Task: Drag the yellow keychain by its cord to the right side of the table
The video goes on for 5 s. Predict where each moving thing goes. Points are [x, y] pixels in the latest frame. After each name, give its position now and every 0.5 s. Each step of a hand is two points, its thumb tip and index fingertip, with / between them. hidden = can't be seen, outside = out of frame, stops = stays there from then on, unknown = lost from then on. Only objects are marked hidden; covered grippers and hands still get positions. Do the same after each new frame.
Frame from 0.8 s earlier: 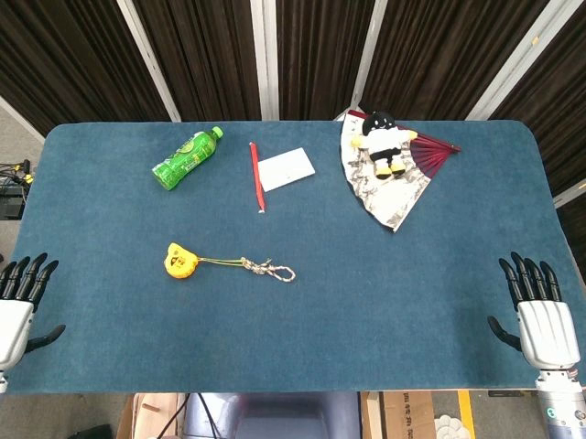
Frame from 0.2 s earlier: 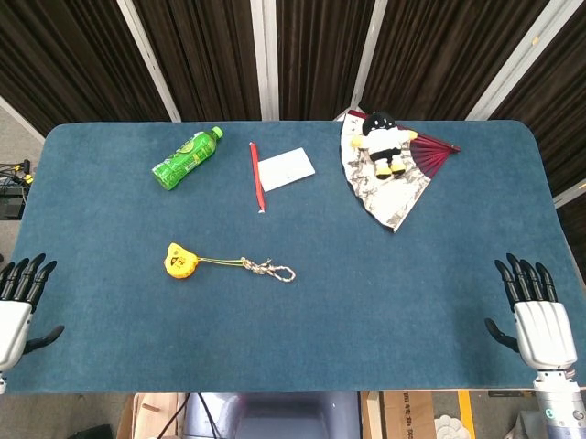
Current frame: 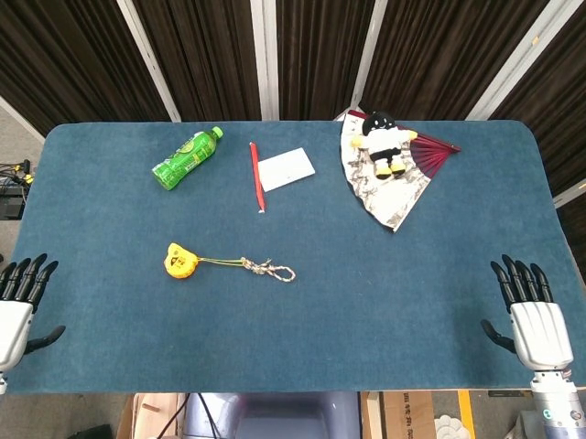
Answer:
right robot hand: [483, 321]/[492, 262] [437, 302]/[439, 248] [380, 286]/[375, 241] [313, 280]/[307, 250] [298, 277]/[294, 259] [289, 277]/[287, 264] [287, 277]/[284, 265] [287, 277]/[285, 267] [288, 277]/[286, 269] [288, 278]/[287, 272] [292, 277]/[291, 271]

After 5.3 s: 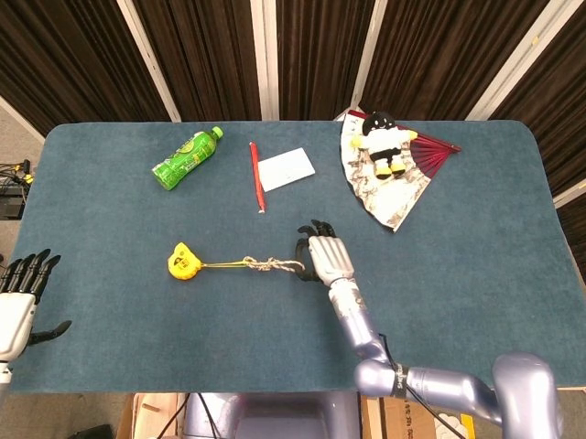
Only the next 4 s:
yellow keychain: [185, 262] [208, 273] [232, 279] [265, 284] [298, 283] [335, 277] [372, 268] [395, 261] [395, 261]
right robot hand: [299, 273]/[298, 266] [325, 261]/[325, 255] [351, 252]/[351, 247] [379, 241]/[380, 234] [408, 231]/[410, 226] [442, 219]/[444, 213] [478, 208]/[481, 201] [497, 202]/[506, 186] [472, 228]/[490, 181]

